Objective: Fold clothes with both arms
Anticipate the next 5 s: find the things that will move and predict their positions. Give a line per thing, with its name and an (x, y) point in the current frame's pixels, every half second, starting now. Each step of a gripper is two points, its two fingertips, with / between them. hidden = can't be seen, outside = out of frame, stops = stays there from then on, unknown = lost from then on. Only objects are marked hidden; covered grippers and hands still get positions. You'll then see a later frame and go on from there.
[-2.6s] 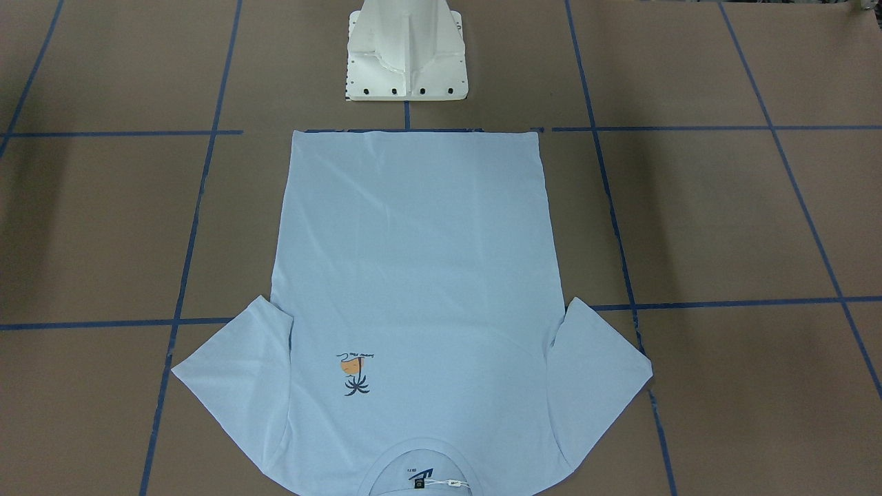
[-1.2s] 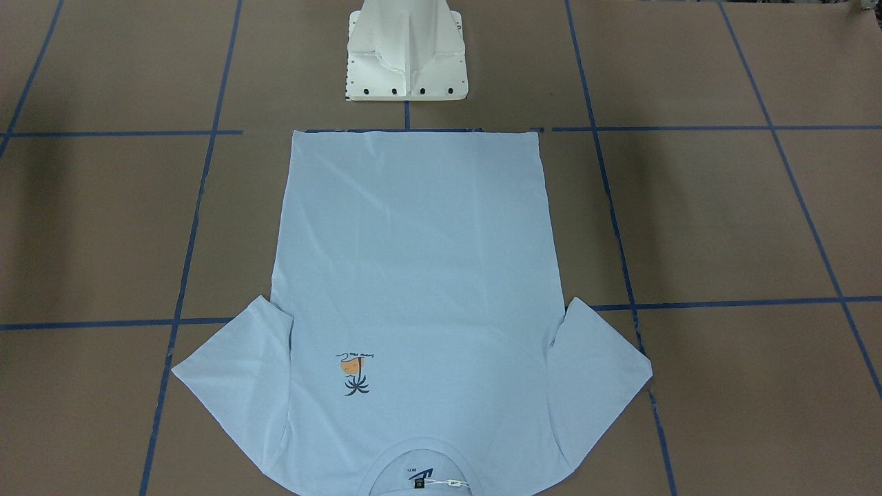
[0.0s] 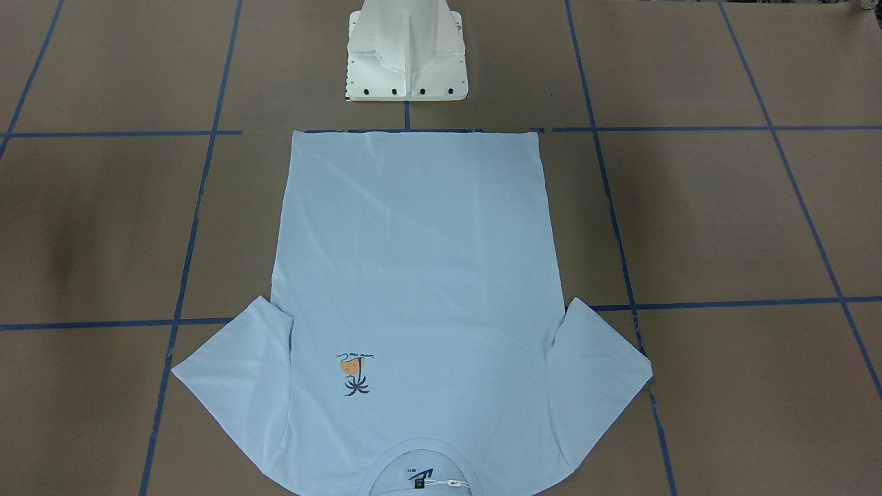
robot's right gripper: outside (118, 360)/(60, 368) (171, 362)/(139, 365) (186, 371)/(155, 374) (193, 370)/(163, 373) (190, 370)/(170, 372) (188, 372)/(188, 372) (250, 374)/(249, 374) (335, 364)/(335, 364) (353, 360)/(344, 359) (370, 373)/(316, 372)

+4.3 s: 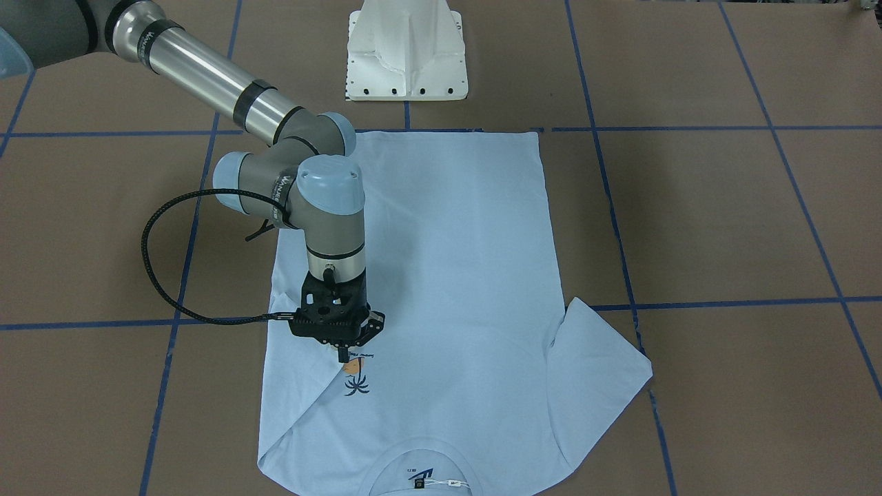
robot's left gripper: outside outside outside (806, 340)/(740, 318) (704, 362)/(663, 356) (670, 376)/(638, 373) (660, 373)/(632, 371) (658, 371)/(634, 369) (640, 369)/(639, 369) (622, 370)/(621, 370) (548, 359)/(547, 359)
robot's right gripper: (345, 360)/(345, 360) (370, 364)/(340, 363) (330, 391)/(263, 393) (151, 419)/(72, 434) (21, 398)/outside (8, 391)/outside (8, 390)/outside (11, 390)/outside stops

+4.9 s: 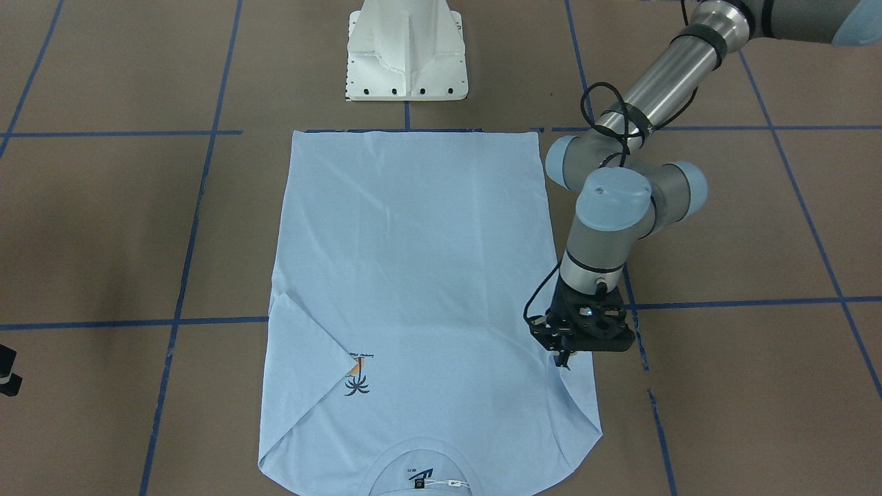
robot's left gripper: (557, 362)/(557, 362) (517, 353)/(516, 353) (506, 359)/(505, 359) (513, 359)/(489, 359) (512, 340)/(459, 337) (518, 324)/(465, 319) (544, 253)/(494, 242) (543, 168)/(499, 158) (544, 147)/(515, 145) (544, 139)/(516, 138) (535, 136)/(512, 135)
robot's right gripper: (16, 389)/outside (20, 389)/outside (26, 388)/outside (38, 384)/outside (82, 343)/(12, 357) (122, 304)/(56, 315) (210, 215)/(159, 214) (290, 148)/(252, 142) (307, 131)/(271, 126) stops

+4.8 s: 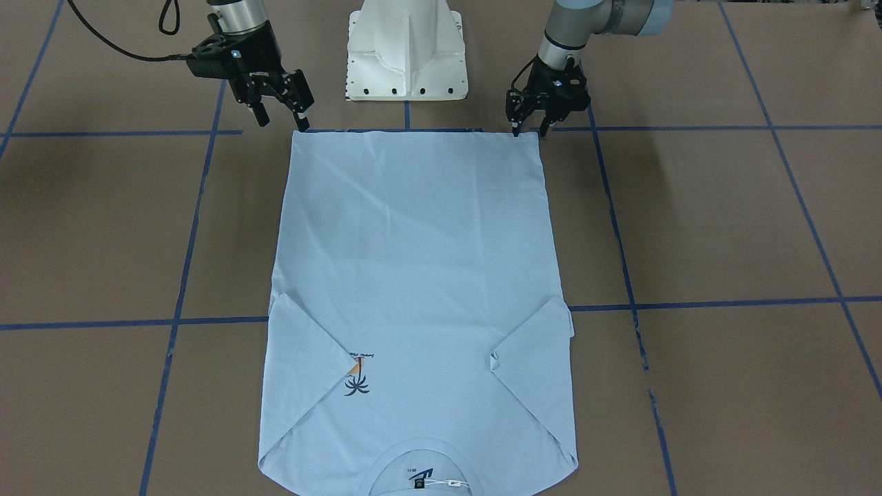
light blue T-shirt: (418, 327) (418, 327) (418, 327) (418, 327) (418, 327) (418, 327) (418, 327) (418, 327) (416, 321) (410, 296) (402, 245)
robot's left gripper: (539, 137)/(514, 136) (528, 136)/(514, 135) (518, 135)/(518, 135) (512, 134)/(512, 134) (505, 132)/(505, 132) (505, 131)/(504, 131) (504, 131)/(504, 131) (503, 130)/(503, 130) (500, 128)/(500, 128) (502, 78)/(502, 78) (515, 20)/(515, 20)
robot's right gripper: (305, 131)/(268, 126) (303, 132)/(267, 127) (304, 133)/(270, 128) (302, 127)/(280, 121) (305, 129)/(282, 122) (308, 135)/(288, 128) (304, 139)/(290, 134) (298, 140)/(293, 139) (295, 138)/(295, 138) (283, 82)/(282, 82) (263, 36)/(262, 36)

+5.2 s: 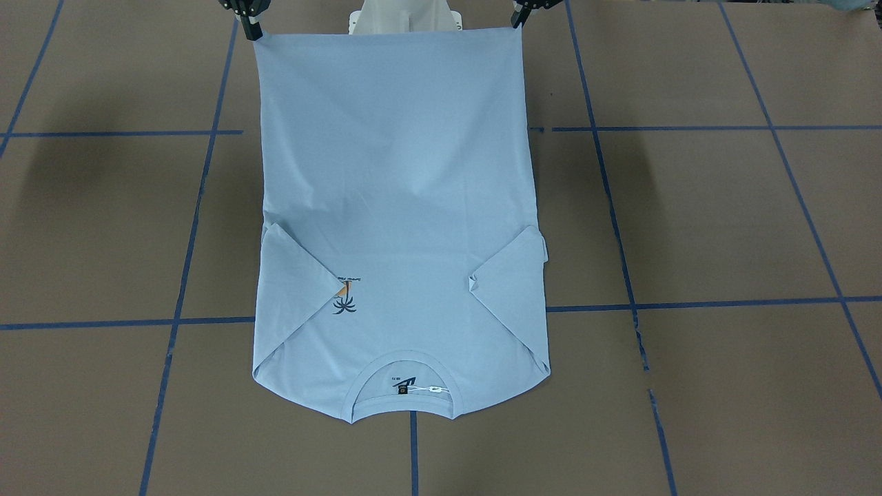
light blue T-shirt: (398, 223) (401, 260) (402, 287) (402, 307) stops
robot's left gripper: (515, 30)/(515, 30) (531, 112)/(530, 112) (556, 210)/(556, 210) (545, 290)/(545, 290) (547, 334)/(547, 334) (549, 342)/(548, 343) (563, 325)/(532, 322) (569, 260)/(521, 248) (551, 231)/(509, 223) (532, 222)/(510, 219) (534, 217)/(529, 216)
robot's right gripper: (256, 40)/(256, 40) (260, 101)/(260, 101) (238, 201)/(238, 200) (234, 292)/(233, 291) (245, 346)/(245, 346) (243, 354)/(243, 353) (249, 365)/(220, 353) (257, 364)/(202, 350) stops

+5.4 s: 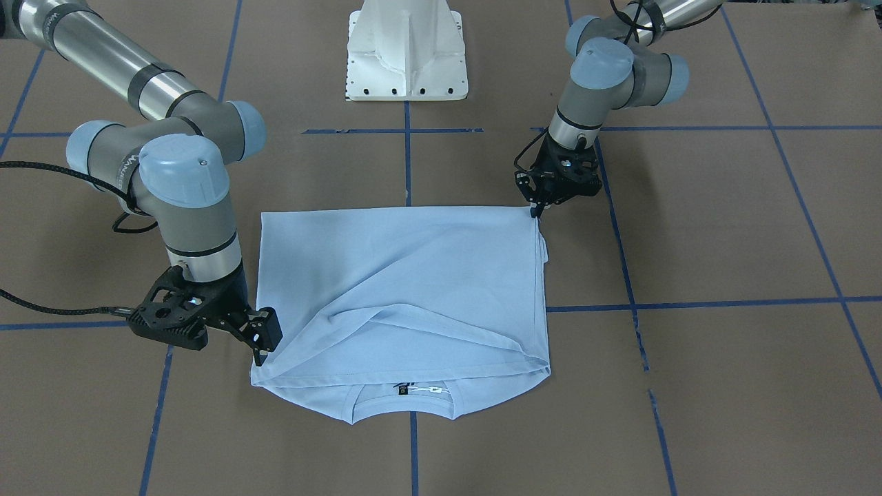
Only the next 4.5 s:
light blue T-shirt: (402, 309) (440, 333) (477, 357) (505, 375) (508, 376) stops
robot's left gripper: (534, 217)/(534, 217) (586, 267)/(586, 267) (652, 377)/(651, 377) (693, 442)/(691, 442) (714, 429)/(668, 421) (726, 416)/(664, 405) stops
robot's right gripper: (260, 362)/(205, 348) (261, 362)/(206, 347) (259, 363)/(203, 348) (263, 363)/(207, 349) (341, 346)/(290, 331) (396, 338)/(360, 327) (397, 327)/(362, 317) (389, 322)/(356, 313) (387, 318)/(358, 311) (380, 317)/(366, 314)

